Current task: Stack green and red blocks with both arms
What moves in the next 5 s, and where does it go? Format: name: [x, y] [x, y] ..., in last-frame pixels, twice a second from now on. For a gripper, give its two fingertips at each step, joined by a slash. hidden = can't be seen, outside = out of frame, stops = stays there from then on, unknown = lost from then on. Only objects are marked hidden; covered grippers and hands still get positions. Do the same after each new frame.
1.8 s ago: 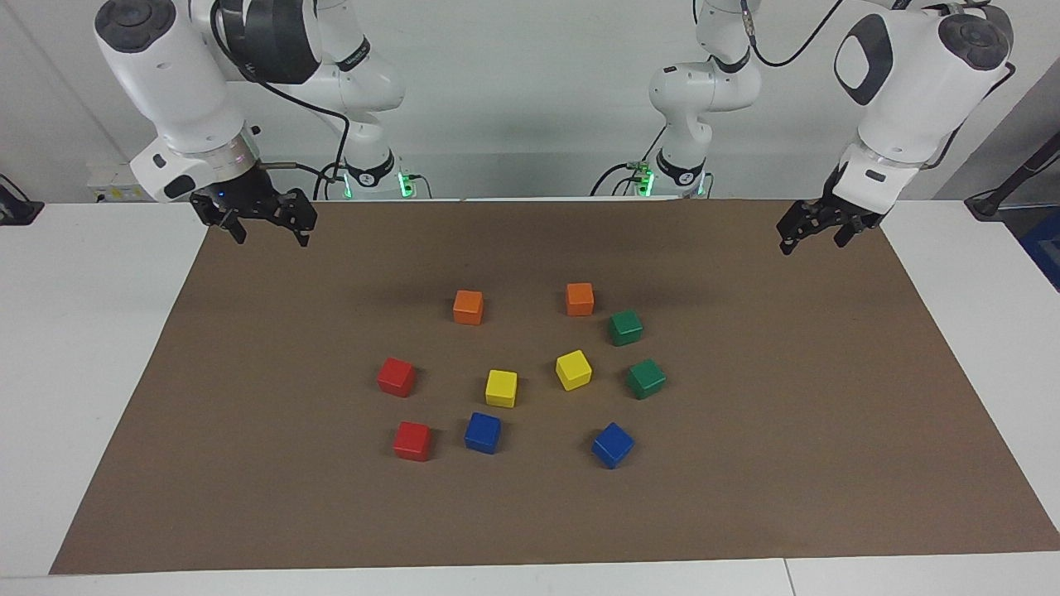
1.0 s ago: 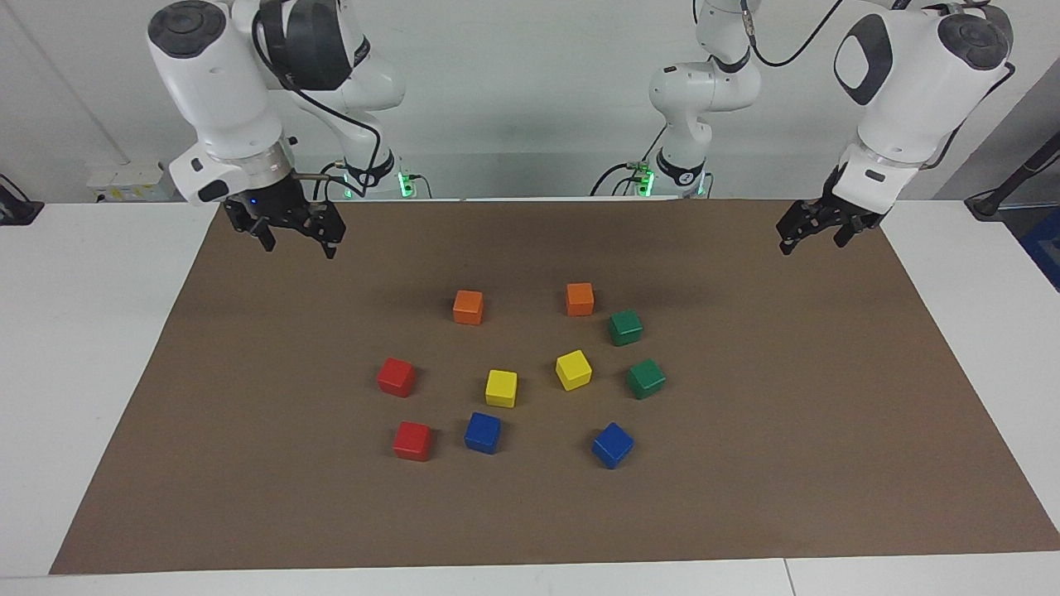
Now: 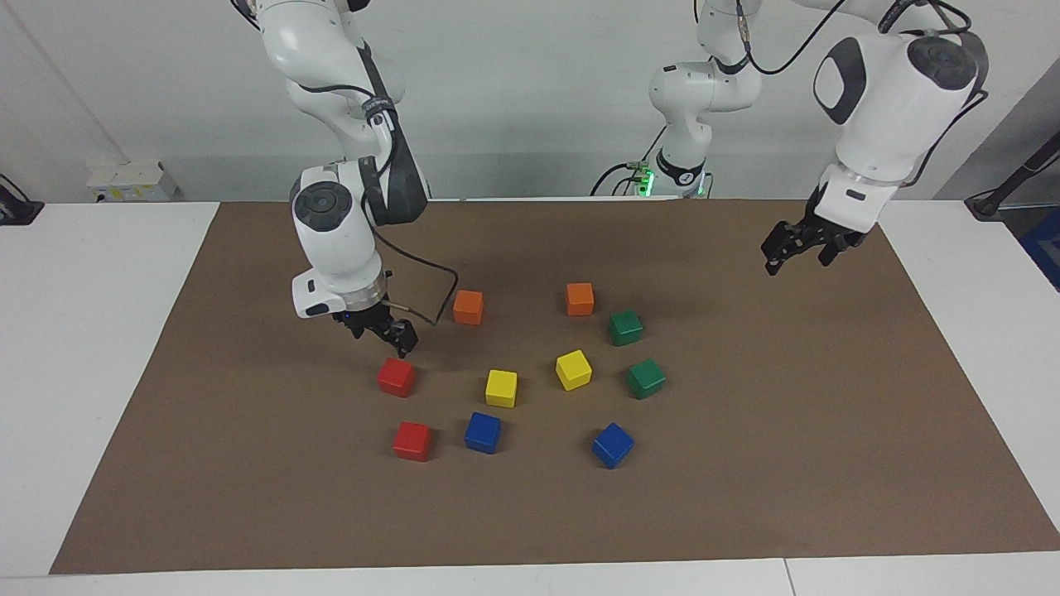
red block: [396, 377] [396, 377] [389, 380] [345, 376] [305, 376] [287, 385] stops
green block: [624, 328] [624, 328] [624, 328] [624, 328] [626, 328] [686, 331] [794, 345] [803, 364] stops
robot's left gripper: [749, 294]/[796, 283] [648, 347]/[689, 335] [622, 345]/[661, 332] [603, 338]/[642, 326] [605, 339]/[643, 326] [640, 337]/[662, 329] [792, 344]/[816, 339] [784, 369]/[808, 367] [779, 371]/[821, 367] [731, 382]/[771, 365] [640, 396]/[678, 376]
robot's right gripper: [363, 343]/[404, 362] [377, 365]/[416, 383] [388, 378]/[414, 390] [382, 379]/[405, 388] [287, 374]/[314, 379] [277, 386]/[303, 390] [268, 383]/[313, 388] [325, 378]/[376, 388] [372, 416]/[420, 429] [383, 438]/[430, 453] [390, 446]/[435, 462]

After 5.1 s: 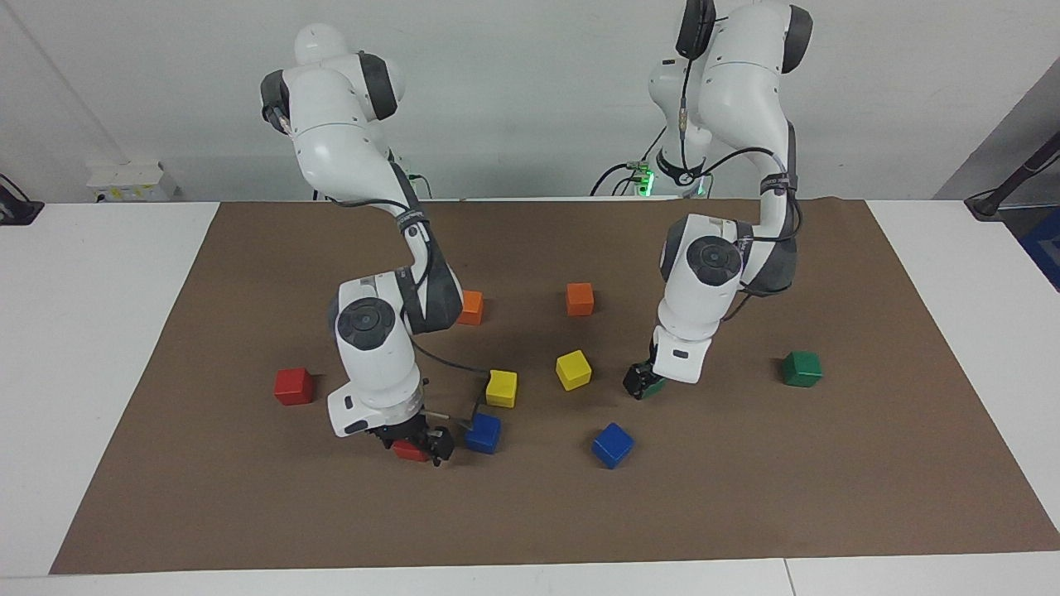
red block: [412, 442] [415, 446] [385, 426] [302, 381] [288, 371] stops
green block: [644, 379] [645, 381] [687, 367] [801, 332] [814, 343] [817, 352] stops
robot's left gripper: [639, 396]/[676, 377] [630, 396]/[664, 377] [679, 369]/[702, 358] [790, 336]/[818, 335] [795, 352]/[823, 353] [801, 363]/[829, 364] [800, 364]/[828, 365] [800, 367]/[827, 368] [793, 366]/[840, 367] [803, 350]/[852, 352] [801, 266]/[852, 264]
robot's right gripper: [394, 447]/[437, 462] [404, 447]/[430, 456] [368, 423]/[396, 430] [286, 383]/[316, 385] [279, 383]/[308, 383] [278, 383]/[307, 384] [276, 383]/[307, 384] [265, 381]/[315, 382] [238, 304]/[296, 305] [242, 241]/[301, 243] [245, 242]/[304, 243]

